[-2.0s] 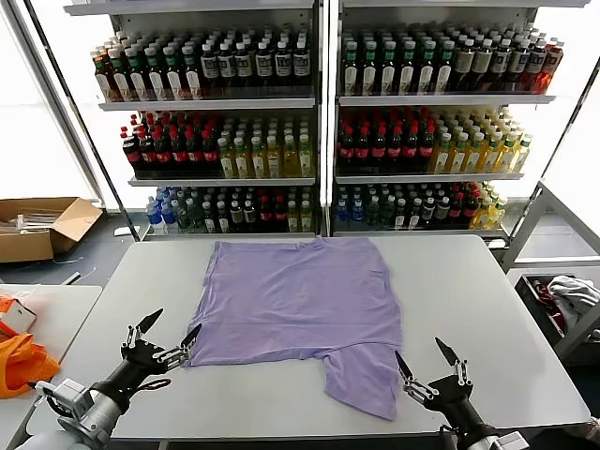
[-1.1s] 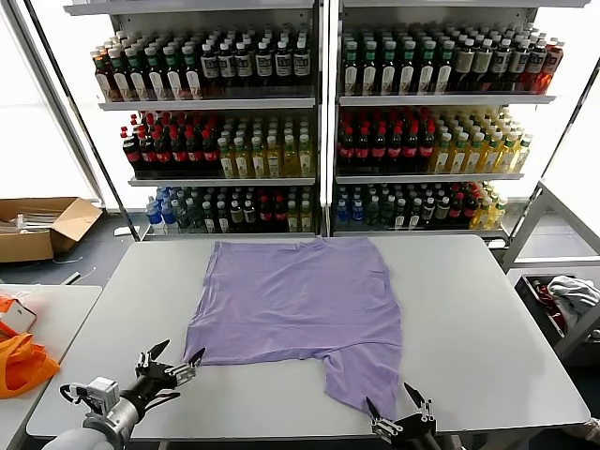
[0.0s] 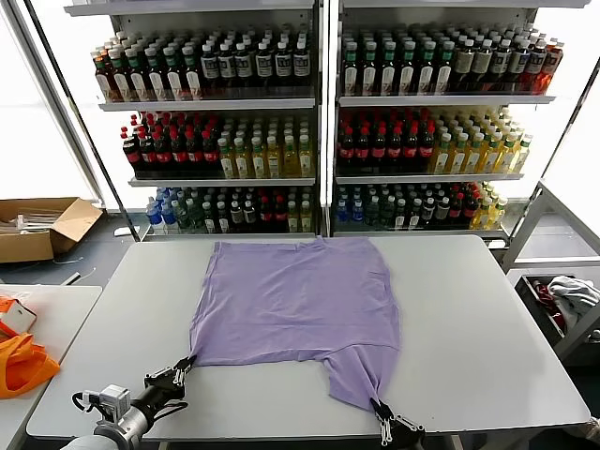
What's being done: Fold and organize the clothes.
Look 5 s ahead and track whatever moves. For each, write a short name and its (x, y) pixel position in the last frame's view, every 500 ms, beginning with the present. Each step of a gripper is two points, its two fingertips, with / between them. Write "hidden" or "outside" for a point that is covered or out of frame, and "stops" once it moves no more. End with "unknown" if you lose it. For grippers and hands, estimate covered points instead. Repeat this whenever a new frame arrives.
purple t-shirt: (305, 312) (304, 320) (304, 324) (301, 312) (300, 299) (299, 296) (299, 295) (299, 295) stops
robot's left gripper: (195, 356)/(197, 357) (193, 353)/(195, 354) (188, 352)/(191, 353) (194, 341)/(196, 341) (195, 316)/(197, 317) (193, 306)/(195, 307) (175, 291)/(193, 295) (172, 304)/(204, 310) (178, 317)/(209, 321) (192, 323)/(206, 325) (203, 328)/(205, 328)
robot's right gripper: (374, 398)/(371, 399) (381, 402)/(379, 404) (388, 382)/(385, 383) (393, 337)/(390, 337) (383, 304)/(380, 305) (373, 291)/(367, 292) (399, 297)/(373, 301) (409, 329)/(374, 333) (396, 334)/(376, 336) (387, 336)/(384, 336) (391, 343)/(389, 343)

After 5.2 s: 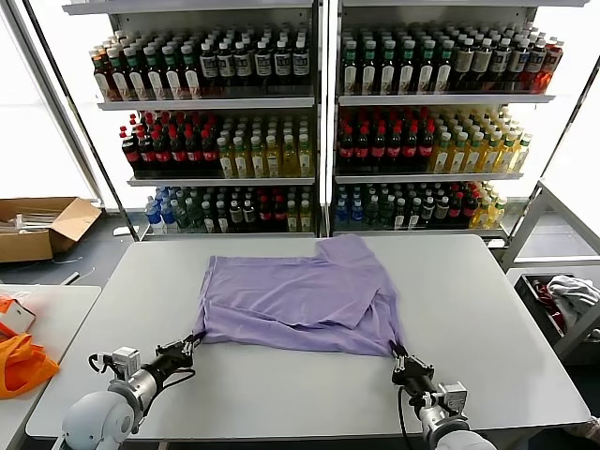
purple t-shirt: (303, 301) (302, 320) (301, 339) (300, 347) (300, 348) (300, 348) (300, 348) (300, 348) (301, 348) (300, 348) (302, 355)
robot's left gripper: (204, 331)/(206, 331) (201, 347)/(203, 348) (189, 376)/(191, 377) (177, 382)/(189, 385) (153, 346)/(184, 355) (168, 315)/(197, 324) (185, 294)/(211, 301) (187, 291)/(211, 297) (207, 301)/(215, 304) (209, 297)/(211, 298) (197, 295)/(198, 296)
robot's right gripper: (392, 349)/(390, 349) (398, 369)/(395, 370) (405, 389)/(402, 390) (420, 376)/(401, 380) (421, 307)/(388, 318) (386, 266)/(360, 276) (370, 256)/(345, 264) (360, 264)/(344, 269) (353, 269)/(351, 270) (355, 257)/(353, 257) (371, 274)/(369, 274)

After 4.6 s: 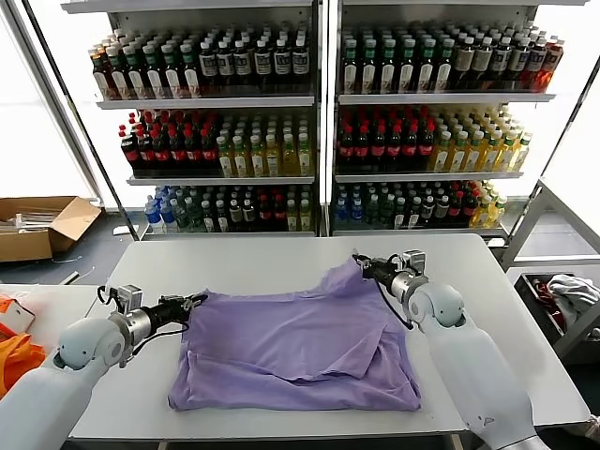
purple t-shirt: (300, 348) (302, 357) (304, 367) (305, 370) (305, 370) (304, 370) (303, 370) (287, 366) (215, 348) (181, 339) (208, 347)
robot's left gripper: (207, 295)/(209, 296) (195, 300)/(197, 301) (201, 349)/(203, 350) (194, 354)/(204, 360) (174, 334)/(209, 344) (162, 368)/(203, 366) (177, 381)/(201, 378) (185, 369)/(188, 368) (98, 313)/(101, 313) (125, 279)/(128, 279) (218, 309)/(221, 310)
robot's right gripper: (357, 257)/(355, 257) (375, 281)/(373, 281) (387, 338)/(384, 338) (405, 329)/(390, 332) (438, 302)/(399, 312) (449, 304)/(407, 314) (453, 309)/(410, 319) (454, 311)/(411, 322) (455, 316)/(412, 325) (454, 322)/(410, 331) (459, 325)/(413, 334)

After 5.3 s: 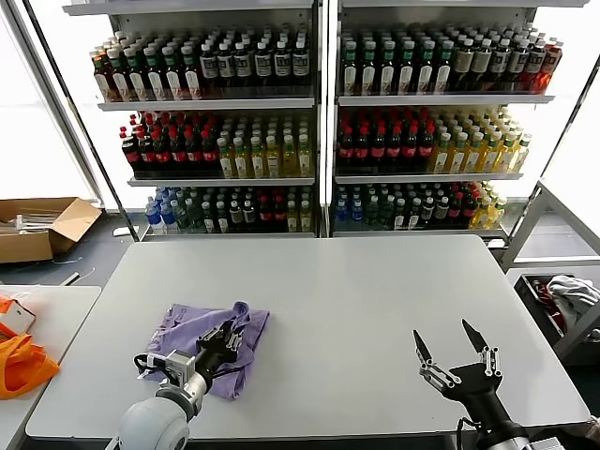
purple t-shirt: (206, 349) (206, 349) (206, 349) (206, 349) (205, 349) (182, 344) (132, 327) (156, 322) (230, 325) (275, 327) (275, 327)
robot's left gripper: (237, 318)/(245, 320) (213, 298)/(244, 306) (155, 305)/(192, 307) (145, 330)/(181, 327) (159, 338)/(176, 336) (147, 324)/(149, 323) (68, 292)/(70, 291) (177, 295)/(179, 295) (302, 317)/(304, 318) (311, 280)/(328, 282) (254, 261)/(286, 262)
robot's right gripper: (460, 324)/(414, 333) (458, 322)/(413, 331) (454, 323)/(409, 332) (453, 324)/(408, 334) (458, 324)/(412, 333) (460, 321)/(415, 330) (455, 322)/(412, 332) (459, 328)/(417, 337) (452, 331)/(411, 339) (412, 327)/(375, 329) (344, 332)/(315, 332)

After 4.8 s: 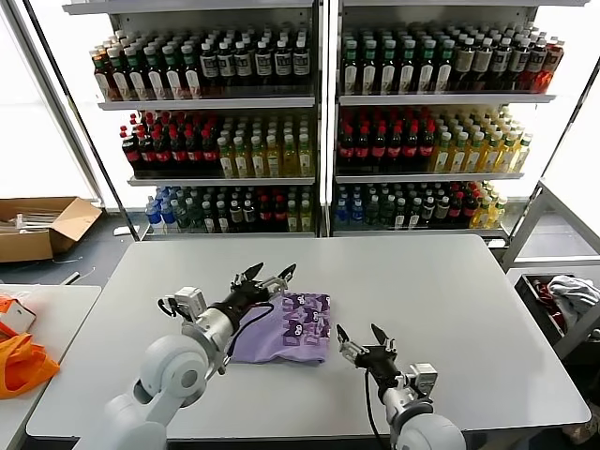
purple t-shirt: (275, 327) (275, 328) (287, 329) (315, 331) (337, 333) (336, 333) (335, 333) (337, 333) (346, 333) stops
robot's left gripper: (271, 265)/(300, 266) (248, 262)/(280, 264) (240, 264)/(271, 264) (225, 266)/(257, 265) (222, 269)/(253, 268) (214, 277)/(246, 276) (213, 285)/(245, 284) (223, 290)/(255, 289) (223, 295)/(256, 294) (224, 295)/(256, 294) (195, 296)/(230, 294)
robot's right gripper: (370, 328)/(336, 328) (324, 336)/(307, 335) (326, 336)/(324, 336) (379, 334)/(377, 335) (410, 313)/(389, 318) (357, 293)/(322, 303) (333, 312)/(301, 321) (368, 303)/(332, 308) (396, 332)/(361, 330) (417, 282)/(376, 281) (453, 304)/(410, 307)

